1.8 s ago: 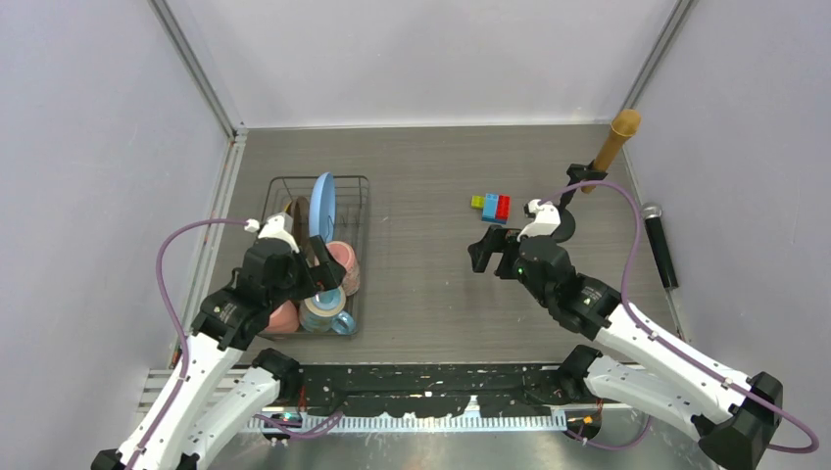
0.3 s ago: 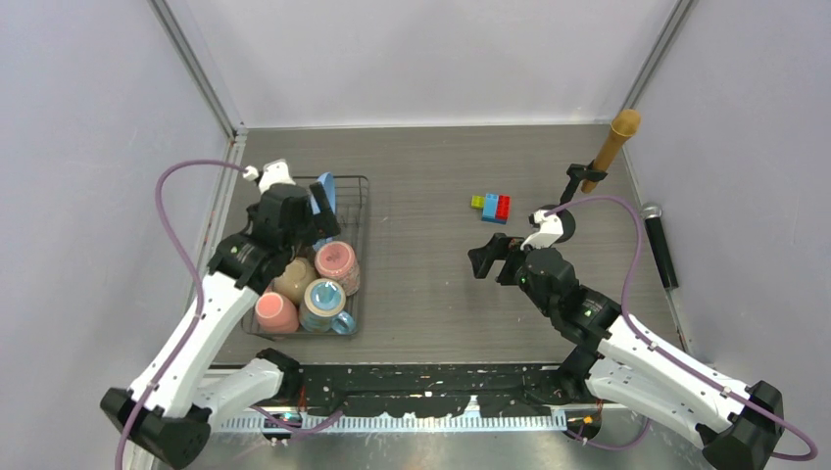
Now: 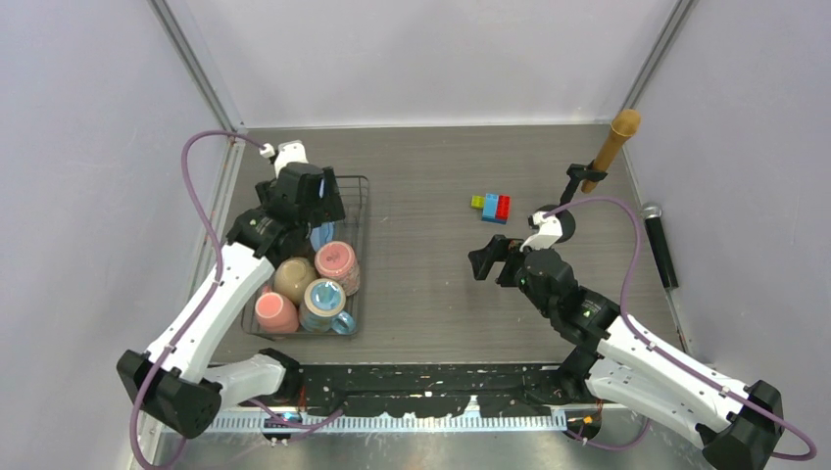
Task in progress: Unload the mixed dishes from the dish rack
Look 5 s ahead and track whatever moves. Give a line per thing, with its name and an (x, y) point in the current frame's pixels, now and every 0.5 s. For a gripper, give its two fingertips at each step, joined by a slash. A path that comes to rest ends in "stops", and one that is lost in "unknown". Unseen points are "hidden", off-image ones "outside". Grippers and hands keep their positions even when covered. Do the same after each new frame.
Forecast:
blue plate: (322, 213) (322, 214) (322, 214) (322, 214) (322, 214) (321, 213) (323, 208) (325, 199) (320, 186) (345, 206) (381, 244)
robot's left gripper: (290, 213)/(333, 203) (292, 204)/(333, 200) (298, 200)/(332, 200) (301, 199)/(327, 201) (302, 202)/(320, 204) (302, 201)/(320, 203) (295, 185)/(314, 187) (290, 173)/(310, 173) (282, 169)/(303, 167) (294, 174)/(314, 170) (359, 234)/(374, 231)
robot's right gripper: (471, 254)/(506, 255) (471, 254)/(505, 256) (471, 255)/(506, 257) (471, 256)/(506, 258) (473, 258)/(508, 259) (474, 258)/(509, 259) (475, 259)/(510, 260) (475, 259)/(510, 260) (476, 258)/(511, 260) (470, 260)/(505, 260) (434, 250)/(461, 247)

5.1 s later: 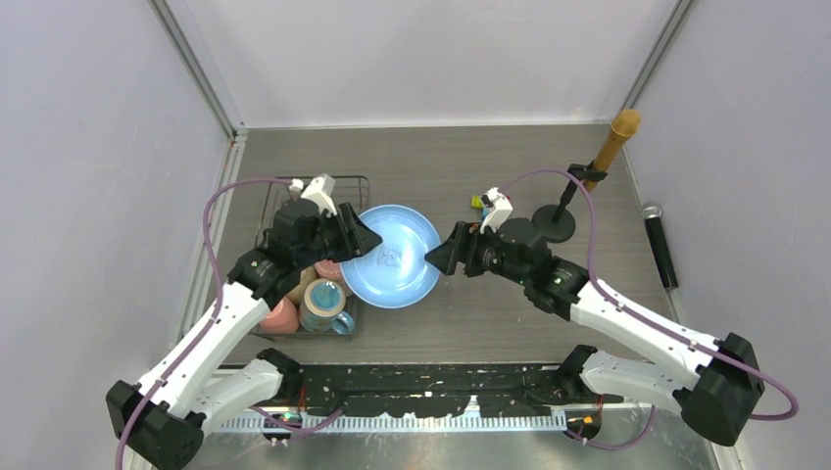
blue plate: (391, 256) (396, 264) (425, 253) (465, 253) (479, 266) stops
robot's left gripper: (366, 241)/(380, 238) (372, 249)/(386, 246) (355, 252)/(387, 245) (335, 253)/(369, 246) (322, 255)/(358, 246) (307, 250)/(345, 240) (302, 253)/(341, 243) (299, 254)/(338, 243) (300, 258)/(339, 246) (299, 258)/(338, 246) (288, 262)/(328, 246)
robot's right gripper: (427, 255)/(451, 253) (433, 258)/(434, 258) (461, 253)/(464, 253) (501, 258)/(504, 259) (514, 271)/(517, 272) (513, 272)/(516, 273) (507, 272)/(521, 278) (507, 271)/(543, 286) (510, 271)/(547, 284) (510, 271)/(547, 284) (515, 257)/(553, 268)

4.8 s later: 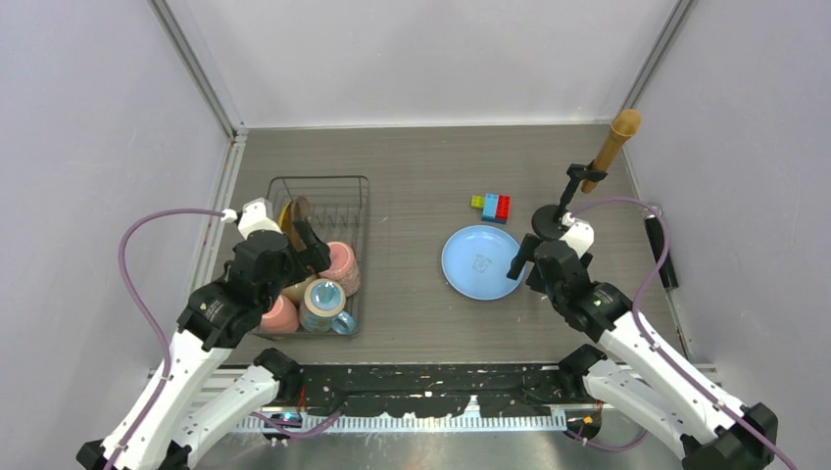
clear tinted glass plate: (301, 223) (301, 223) (301, 223) (301, 223) (301, 223) (301, 223) (301, 222) (312, 217) (330, 214) (351, 213) (403, 254)
robot's left gripper: (289, 261)/(328, 246) (278, 253)/(318, 237) (280, 219)/(309, 209) (284, 212)/(311, 205) (286, 220)/(311, 213) (289, 224)/(309, 219) (292, 225)/(299, 224) (287, 210)/(291, 209) (286, 195)/(290, 193) (334, 217)/(337, 216) (391, 256)/(394, 256)
robot's right gripper: (514, 262)/(552, 274) (507, 256)/(543, 263) (502, 259)/(538, 266) (504, 260)/(541, 267) (506, 263)/(543, 270) (509, 264)/(546, 272) (511, 264)/(548, 272) (510, 263)/(547, 271) (510, 263)/(546, 271) (479, 256)/(507, 259) (444, 259)/(465, 261)

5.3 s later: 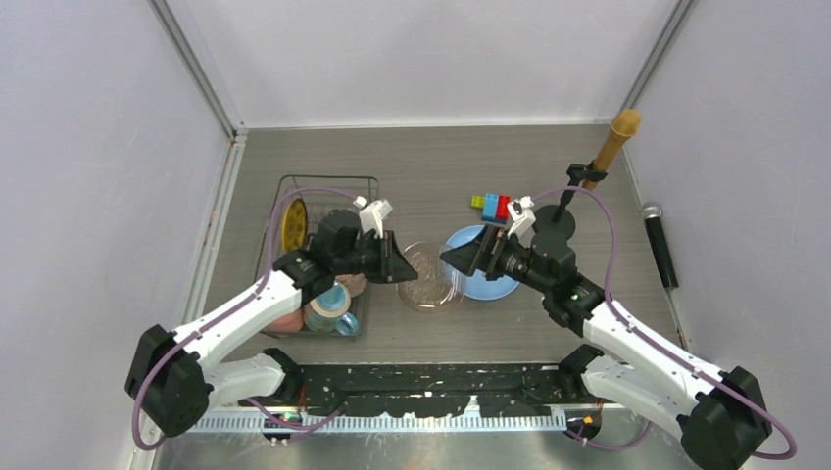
clear tinted glass plate: (431, 277) (438, 276) (444, 275) (472, 265) stops
robot's left gripper: (414, 274)/(416, 274) (422, 273)/(424, 274) (404, 269)/(430, 272) (380, 258)/(413, 261) (355, 254)/(391, 254) (353, 255)/(390, 254) (336, 245)/(375, 240) (270, 234)/(310, 216) (266, 235)/(303, 223) (276, 233)/(295, 227) (281, 234)/(284, 233)
robot's right gripper: (442, 255)/(461, 257) (453, 265)/(460, 266) (460, 266)/(461, 266) (501, 265)/(503, 266) (509, 264)/(511, 265) (502, 256)/(513, 264) (496, 248)/(525, 269) (499, 250)/(531, 267) (504, 256)/(536, 272) (511, 257)/(543, 274) (513, 260)/(546, 278)

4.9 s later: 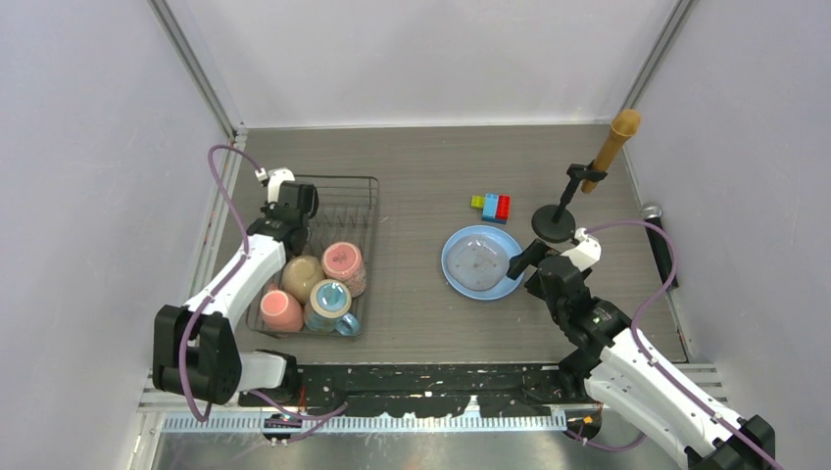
yellow patterned plate: hidden hidden (284, 216) (299, 209) (316, 205) (356, 227) (397, 251) (428, 269) (432, 276) (442, 278) (465, 267)
robot's left gripper: (283, 233)/(287, 232) (280, 236)/(283, 235) (273, 237)/(275, 236) (284, 229)/(287, 228) (299, 226)/(302, 225) (348, 228)/(350, 227) (389, 262)/(390, 262) (403, 278)/(405, 278) (407, 284)/(409, 284) (397, 286)/(421, 285) (378, 271)/(409, 269)
robot's right gripper: (513, 260)/(546, 277) (515, 262)/(547, 280) (515, 263)/(547, 282) (501, 258)/(530, 273) (484, 256)/(509, 265) (459, 257)/(479, 260) (452, 256)/(469, 260) (457, 261)/(460, 262) (463, 273)/(464, 273) (466, 275)/(467, 275) (491, 268)/(492, 269)

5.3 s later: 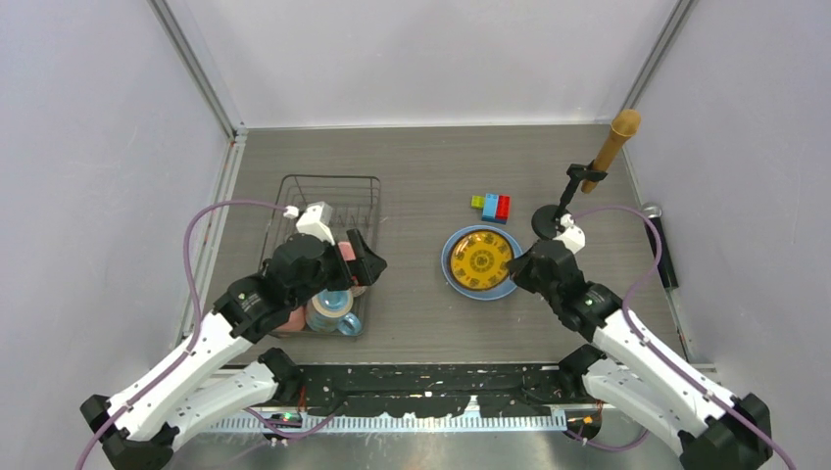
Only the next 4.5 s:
robot's left gripper: (349, 265)/(384, 261) (303, 263)/(343, 251) (301, 265)/(342, 253) (302, 269)/(343, 257) (306, 271)/(347, 262) (321, 262)/(362, 257) (321, 259)/(361, 252) (324, 260)/(364, 255) (326, 264)/(365, 259) (327, 267)/(364, 261)
robot's right gripper: (511, 264)/(512, 265) (515, 265)/(516, 266) (518, 268)/(520, 269) (508, 270)/(514, 274) (494, 258)/(525, 276) (507, 248)/(539, 265) (509, 257)/(541, 271) (509, 257)/(542, 271) (510, 259)/(543, 273) (516, 258)/(548, 273)

